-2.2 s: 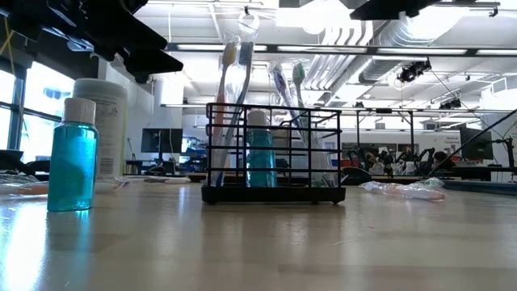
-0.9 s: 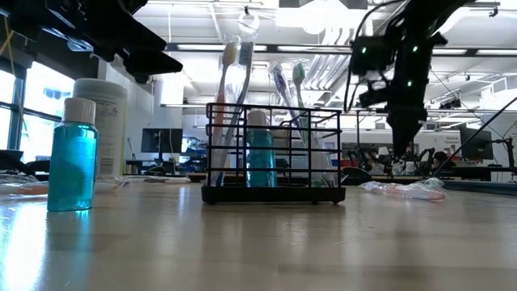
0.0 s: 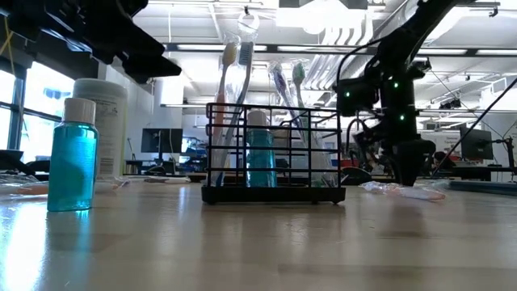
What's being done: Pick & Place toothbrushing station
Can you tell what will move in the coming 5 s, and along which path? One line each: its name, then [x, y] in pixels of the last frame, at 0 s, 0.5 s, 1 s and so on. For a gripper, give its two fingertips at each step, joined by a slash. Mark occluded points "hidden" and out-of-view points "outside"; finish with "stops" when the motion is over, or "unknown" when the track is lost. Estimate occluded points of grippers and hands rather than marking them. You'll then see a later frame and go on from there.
green toothbrush in clear wrapper: [422, 184] [422, 184] [454, 187] [427, 133] [407, 31] hidden hidden hidden hidden hidden hidden
robot's left gripper: [180, 71]/[164, 52] [178, 75]/[162, 57] [180, 77]/[168, 61] [182, 72]/[170, 55] [190, 7]/outside outside outside outside outside outside outside
robot's right gripper: [407, 192]/[402, 186] [412, 202]/[405, 197] [411, 198]/[410, 198] [386, 125]/[386, 124] outside outside outside outside outside outside outside

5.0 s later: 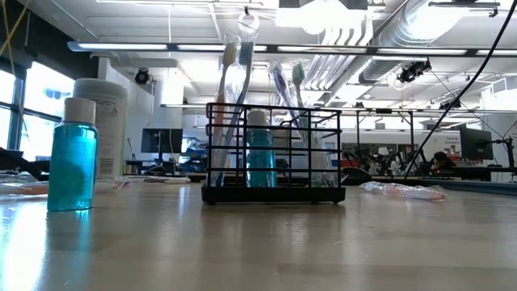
green toothbrush in clear wrapper: hidden hidden hidden hidden hidden [229, 21] [226, 57] [222, 88] [219, 105] [218, 113] [218, 117]
robot's left gripper: outside outside outside outside outside outside [253, 21]/[253, 21] [244, 64]/[244, 63] [238, 83]/[238, 82] [239, 83]/[240, 77] [240, 83]/[244, 62]

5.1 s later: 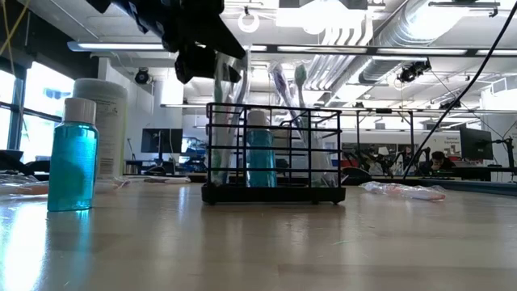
robot's left gripper: [239, 80]/[244, 59] [232, 77]/[232, 57] [230, 74]/[224, 63] [226, 79]/[212, 76] [209, 54]/[192, 47] [142, 72]/[129, 70] [87, 76]/[76, 69] [30, 102]/[24, 108] outside outside outside

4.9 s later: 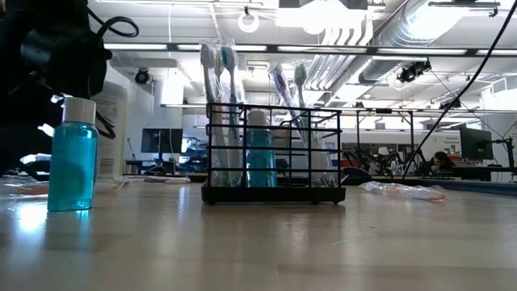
blue toothbrush in clear wrapper: [11, 181] [11, 181] [11, 181] [12, 181] [17, 182] [27, 186] [29, 189] [26, 191] [22, 190] [21, 168] [44, 82]
peach toothbrush in clear wrapper: [61, 188] [61, 188] [61, 188] [61, 188] [63, 189] [74, 191] [79, 193] stops
robot's left gripper: outside outside outside outside outside [32, 172]/[36, 176] [35, 165]/[37, 173] [4, 200]/[3, 207] [5, 203]/[0, 207] [4, 175]/[4, 176] [51, 61]/[50, 61]

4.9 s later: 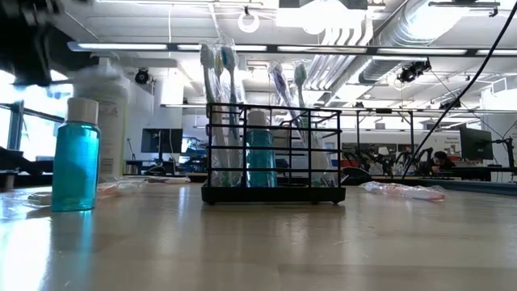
blue toothbrush in clear wrapper: [44, 82] hidden hidden hidden hidden hidden hidden hidden [304, 5] [306, 19] [323, 5]
robot's left gripper: [47, 88]/[47, 88] outside outside outside outside outside outside outside outside outside outside

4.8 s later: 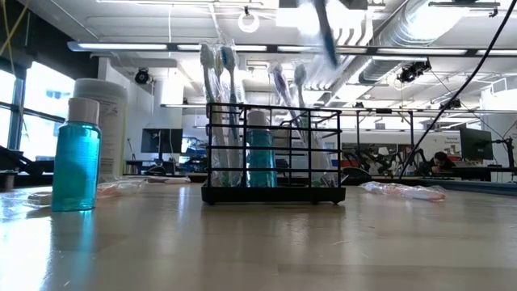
blue toothbrush in clear wrapper: [319, 4] [329, 6] [332, 16] [306, 58] [308, 84] [309, 110] [313, 117] [315, 115] stops
robot's left gripper: outside outside [156, 38]/[142, 31] [145, 66]/[131, 59] [152, 53]/[139, 43] [151, 54]/[139, 43] [149, 58]/[137, 47] [149, 58]/[137, 47] [143, 69]/[132, 58] stops
robot's right gripper: outside outside outside [288, 16]/[289, 16] [285, 54]/[286, 54] [289, 82]/[289, 82] [292, 93]/[294, 95] [283, 76]/[295, 86] [320, 21]/[328, 38] [376, 91]/[388, 97] [373, 149]/[388, 149]

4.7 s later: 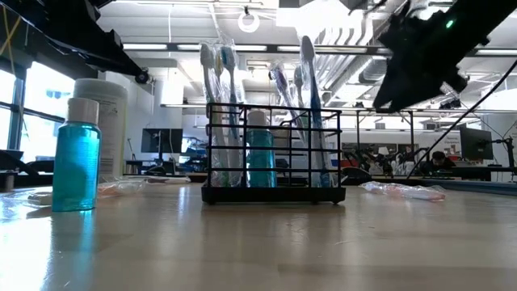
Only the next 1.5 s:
robot's right gripper: [372, 108]/[386, 111] [375, 166]/[391, 164] [371, 185]/[385, 182] [377, 193]/[382, 192]

